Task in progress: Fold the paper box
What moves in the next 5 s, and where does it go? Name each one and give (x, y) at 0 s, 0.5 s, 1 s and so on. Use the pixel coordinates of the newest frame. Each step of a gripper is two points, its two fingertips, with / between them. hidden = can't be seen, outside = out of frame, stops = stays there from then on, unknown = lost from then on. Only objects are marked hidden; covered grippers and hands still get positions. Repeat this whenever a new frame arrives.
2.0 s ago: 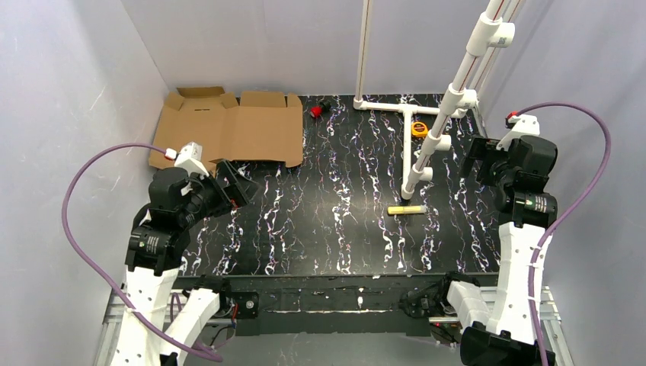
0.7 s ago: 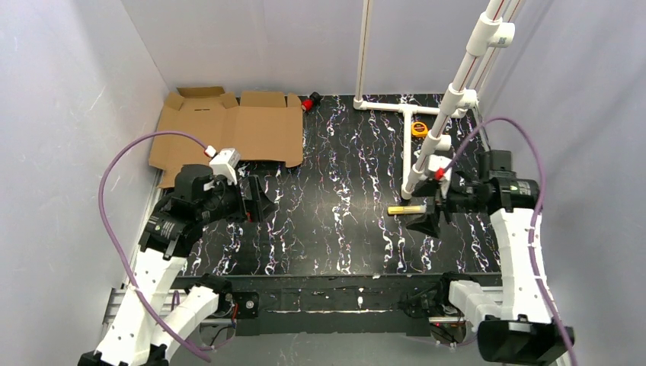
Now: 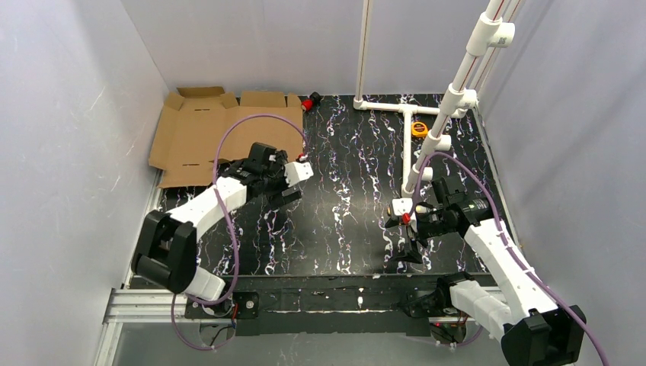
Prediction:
brown cardboard box: (224, 134) (224, 134) (225, 136) (230, 151) (251, 189) (289, 206) (308, 214) (310, 216) (310, 216) (310, 215) (302, 198)
robot's left gripper: (277, 171)/(285, 197) (272, 153)/(276, 170) (268, 159)/(269, 162) (278, 173)/(278, 173) (306, 165)/(306, 165) (321, 144)/(321, 144) (268, 151)/(291, 143) (232, 191)/(247, 175) (244, 188)/(251, 179) (246, 178)/(246, 178) (239, 157)/(239, 157)
robot's right gripper: (389, 259)/(385, 228) (389, 259)/(385, 227) (389, 258)/(385, 227) (388, 260)/(383, 229) (388, 259)/(383, 228) (388, 256)/(384, 226) (388, 256)/(385, 226) (391, 251)/(391, 222) (391, 250)/(391, 222) (390, 249)/(391, 221) (381, 226)/(379, 195)

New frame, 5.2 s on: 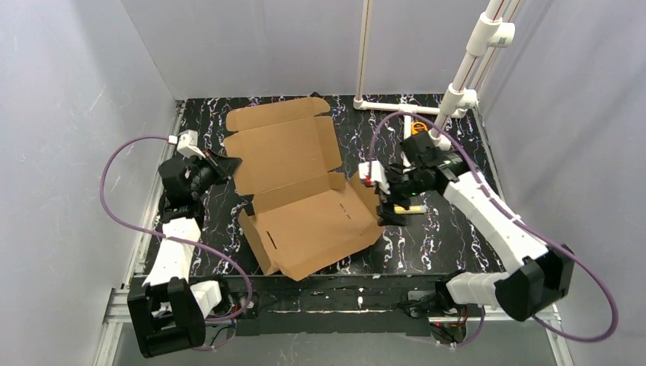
brown cardboard box: (299, 189) (296, 185) (296, 185) (296, 184) (296, 189) (297, 201) (297, 202) (296, 203) (296, 203) (289, 187) (287, 170)
robot's left gripper: (239, 158)/(239, 158) (235, 156)/(235, 156) (235, 155)/(235, 155) (235, 154)/(235, 154) (233, 155)/(241, 156) (226, 157)/(237, 153) (223, 198)/(235, 178) (224, 200)/(227, 180) (233, 196)/(235, 182) (236, 187)/(236, 187) (224, 150)/(224, 150)
robot's right gripper: (377, 224)/(375, 194) (349, 185)/(364, 164) (353, 185)/(369, 173) (355, 183)/(358, 181) (356, 175)/(356, 175) (355, 166)/(355, 166) (356, 166)/(356, 166) (356, 168)/(356, 168) (356, 168)/(356, 168) (356, 168)/(356, 168) (346, 156)/(346, 156)

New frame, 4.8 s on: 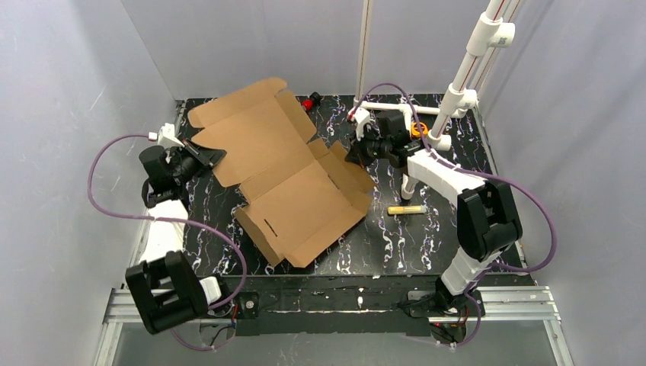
brown cardboard box: (283, 172) (292, 169) (300, 178) (298, 178) (298, 177) (297, 179) (297, 180) (296, 177) (292, 165) (288, 150) (293, 161)
robot's left gripper: (224, 151)/(224, 151) (237, 155)/(237, 155) (250, 162)/(250, 162) (249, 162)/(249, 162) (247, 160)/(247, 160) (247, 160)/(247, 160) (248, 161)/(248, 161) (249, 160)/(249, 160) (249, 143)/(249, 143) (251, 129)/(251, 129) (260, 140)/(260, 140)
robot's right gripper: (347, 158)/(347, 158) (354, 151)/(355, 151) (349, 157)/(349, 157) (345, 158)/(345, 158) (345, 159)/(345, 159) (343, 163)/(343, 163) (340, 167)/(340, 167) (338, 169)/(338, 169) (327, 154)/(327, 154) (325, 134)/(325, 134) (338, 148)/(338, 148)

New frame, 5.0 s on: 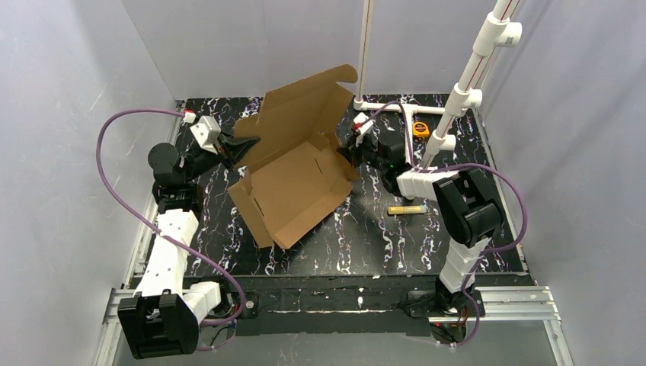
robot's left gripper: (259, 136)/(259, 136) (261, 148)/(261, 148) (256, 153)/(256, 153) (254, 156)/(254, 156) (254, 157)/(254, 157) (250, 158)/(250, 158) (247, 155)/(247, 155) (247, 156)/(247, 156) (247, 154)/(247, 154) (249, 141)/(249, 141) (252, 140)/(252, 140)
robot's right gripper: (337, 147)/(337, 147) (339, 151)/(339, 151) (340, 152)/(340, 152) (341, 154)/(341, 154) (342, 155)/(342, 155) (341, 155)/(341, 155) (340, 155)/(340, 155) (337, 156)/(337, 156) (335, 157)/(335, 157) (331, 149)/(331, 149) (326, 130)/(326, 130)

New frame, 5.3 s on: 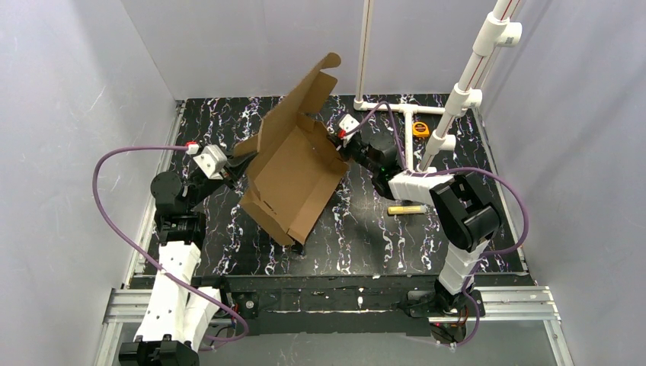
brown cardboard box: (292, 159) (294, 165) (295, 163) (296, 161) (299, 165) (300, 169) (300, 172) stops
robot's left gripper: (257, 149)/(257, 149) (261, 158)/(261, 158) (263, 157)/(263, 157) (264, 151)/(264, 151) (267, 161)/(267, 161) (267, 170)/(267, 170) (267, 173)/(267, 173) (270, 176)/(270, 176) stops
robot's right gripper: (329, 134)/(329, 134) (333, 142)/(333, 142) (333, 144)/(333, 144) (337, 137)/(337, 137) (340, 149)/(341, 147) (337, 158)/(342, 153) (333, 167)/(342, 152) (339, 170)/(346, 154) (341, 171)/(347, 157) (348, 157)/(352, 152) (335, 167)/(346, 156)

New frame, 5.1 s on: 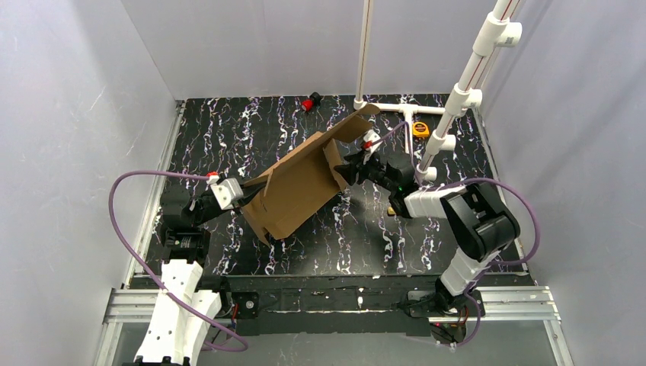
robot's right gripper: (336, 166)/(346, 156) (332, 172)/(345, 156) (334, 174)/(345, 155) (337, 177)/(346, 161) (340, 183)/(348, 168) (346, 188)/(352, 179) (350, 190)/(354, 187) (347, 190)/(354, 187) (344, 183)/(351, 181) (348, 179)/(354, 178) (352, 179)/(359, 177)

